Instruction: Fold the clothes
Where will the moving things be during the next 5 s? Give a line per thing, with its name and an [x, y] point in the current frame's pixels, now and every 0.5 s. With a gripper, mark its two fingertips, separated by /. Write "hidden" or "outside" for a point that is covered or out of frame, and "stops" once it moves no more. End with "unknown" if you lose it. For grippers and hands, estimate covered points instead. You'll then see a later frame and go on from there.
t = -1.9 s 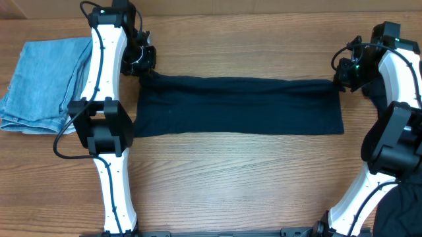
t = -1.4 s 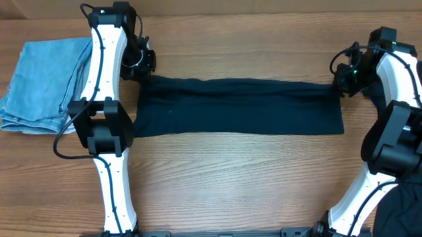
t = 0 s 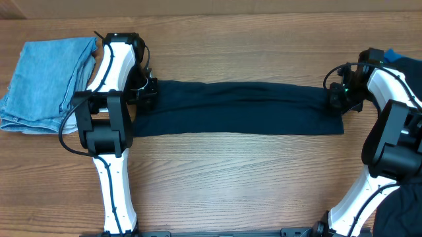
robot's left gripper: [151, 109]/[151, 109] [140, 87]/[152, 84] [159, 89]/[159, 89] [166, 99]/[166, 99] [150, 100]/[150, 100] [153, 94]/[154, 94] [153, 93]/[156, 93] stops
robot's right gripper: [328, 109]/[328, 109] [325, 93]/[347, 96] [310, 87]/[310, 87] [312, 98]/[312, 98] [337, 95]/[337, 95] [290, 86]/[290, 86] [268, 98]/[279, 91] [235, 100]/[237, 90] [226, 103]/[228, 94] [228, 107]/[229, 100] [227, 110]/[229, 97]

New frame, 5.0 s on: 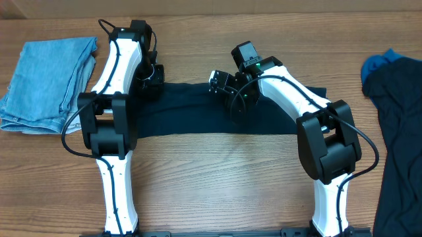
robot's left gripper: [152, 92]/[158, 92] [152, 92]/[158, 92] [152, 92]/[158, 92] [152, 93]/[158, 92] [152, 93]/[157, 93] [152, 93]/[158, 92] [150, 93]/[155, 92] [147, 61]/[152, 60] [160, 94]/[164, 93] [158, 102]/[163, 101] [158, 102]/[162, 101]
robot's right gripper: [227, 110]/[229, 97] [228, 107]/[229, 100] [227, 104]/[228, 101] [226, 101]/[227, 94] [229, 101]/[229, 101] [232, 100]/[232, 100] [228, 110]/[229, 106] [228, 105]/[236, 91] [280, 95]/[295, 92] [316, 102]/[333, 103] [317, 104]/[328, 106]

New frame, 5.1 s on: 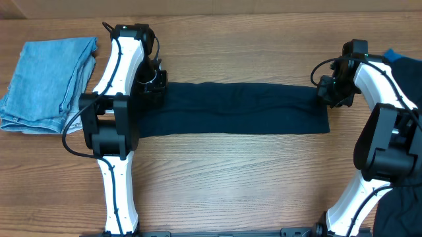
robot's left gripper: [157, 102]/[162, 101] [156, 102]/[158, 102] [151, 102]/[153, 102] [146, 103]/[148, 103] [145, 103]/[148, 102] [145, 102]/[148, 102] [145, 102]/[148, 102] [146, 102]/[149, 102] stops
robot's right gripper: [319, 103]/[324, 104] [325, 96]/[325, 96] [331, 99]/[331, 99] [330, 105]/[336, 105] [329, 89]/[330, 89] [315, 97]/[323, 100] [318, 98]/[332, 102] [317, 106]/[324, 109] [319, 105]/[320, 105] [309, 112]/[311, 112] [304, 99]/[330, 104]

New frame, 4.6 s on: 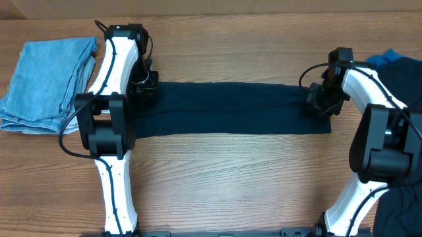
robot's right gripper: [306, 111]/[316, 114] [304, 98]/[331, 103] [306, 87]/[322, 89] [307, 98]/[308, 98] [303, 120]/[303, 120] [317, 84]/[324, 85] [319, 96]/[334, 102] [319, 98]/[331, 106] [318, 105]/[324, 109] [320, 121]/[320, 121] [317, 129]/[328, 136]

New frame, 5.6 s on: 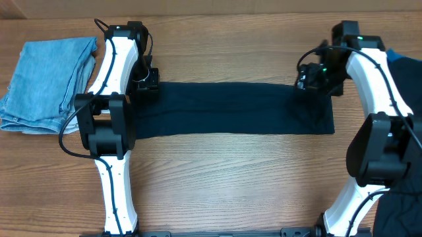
robot's left gripper: [141, 98]/[156, 97] [159, 69]/[169, 69] [221, 89]/[225, 97] [225, 103]/[229, 111] [225, 99]/[229, 108] [222, 107]/[226, 114] [223, 108]/[225, 112] [221, 106]/[221, 107] [213, 103]/[218, 112] [170, 83]/[181, 93] [119, 77]/[145, 84]
robot's right gripper: [293, 91]/[318, 92] [273, 83]/[298, 71] [302, 77]/[332, 73] [303, 76]/[332, 72] [303, 76]/[333, 72] [314, 79]/[319, 78] [315, 98]/[315, 98] [314, 98]/[314, 98] [314, 98]/[314, 98] [312, 97]/[316, 97] [312, 94]/[316, 94]

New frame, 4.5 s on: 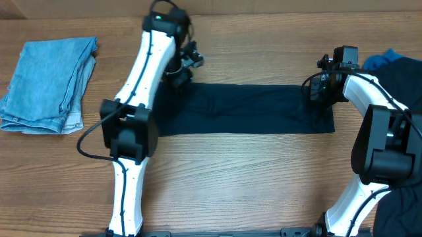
dark navy folded garment: [228, 109] [229, 108] [229, 107] [229, 107] [229, 107] [229, 107] [229, 108] [229, 108] [229, 108] [229, 108] [236, 106]
robot's left gripper: [170, 83]/[181, 93] [119, 77]/[145, 84] [142, 106]/[154, 112] [152, 103]/[161, 111] [152, 108]/[160, 115] [150, 108]/[150, 109] [145, 113]/[145, 113] [139, 61]/[162, 74] [151, 89]/[174, 89] stops
robot's right gripper: [312, 97]/[316, 97] [312, 94]/[316, 94] [311, 92]/[316, 92] [310, 92]/[316, 92] [309, 92]/[316, 92] [308, 92]/[316, 92] [308, 92]/[316, 92] [303, 82]/[333, 82] [320, 106]/[348, 111] [315, 109]/[333, 111] [325, 106]/[325, 106]

